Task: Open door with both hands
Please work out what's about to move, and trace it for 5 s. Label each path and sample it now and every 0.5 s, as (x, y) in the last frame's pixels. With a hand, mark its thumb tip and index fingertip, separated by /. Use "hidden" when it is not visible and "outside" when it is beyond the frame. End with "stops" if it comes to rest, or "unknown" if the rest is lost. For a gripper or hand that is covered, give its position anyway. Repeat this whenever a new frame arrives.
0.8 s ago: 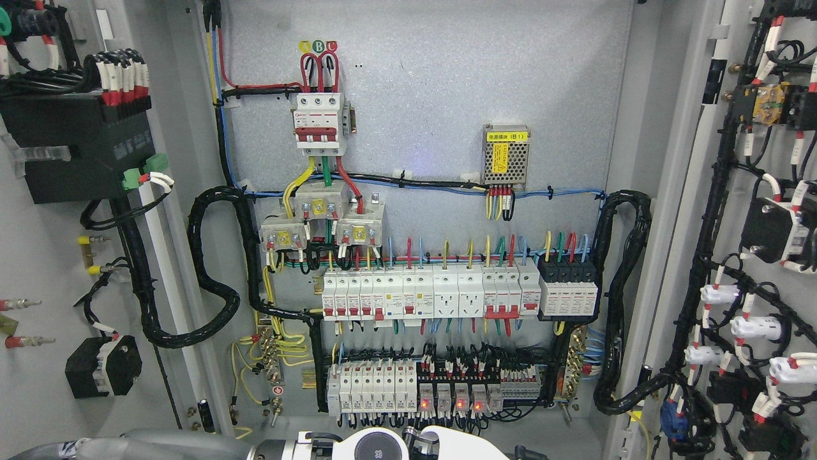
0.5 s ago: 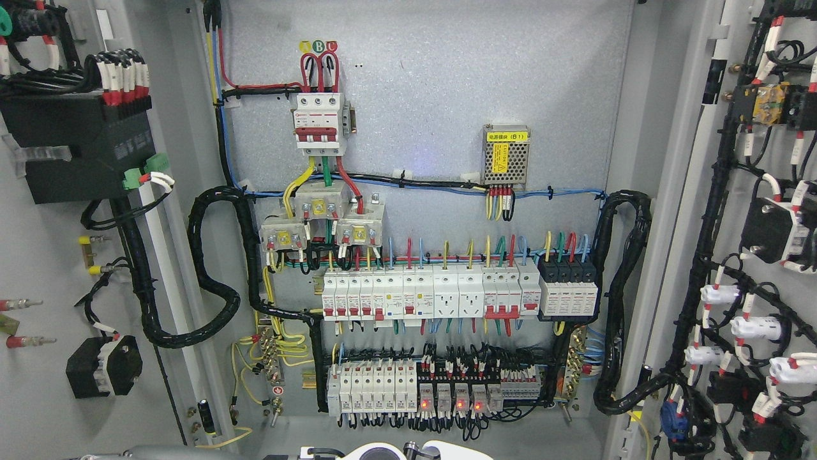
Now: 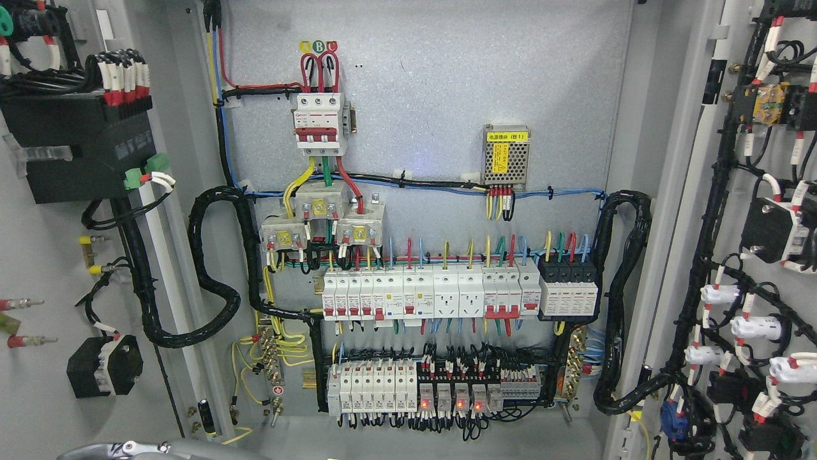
right robot hand: (102, 459)/(59, 456) (165, 446)/(133, 409) (253, 449)/(234, 411) (342, 453)/(335, 414) outside outside outside outside outside outside outside

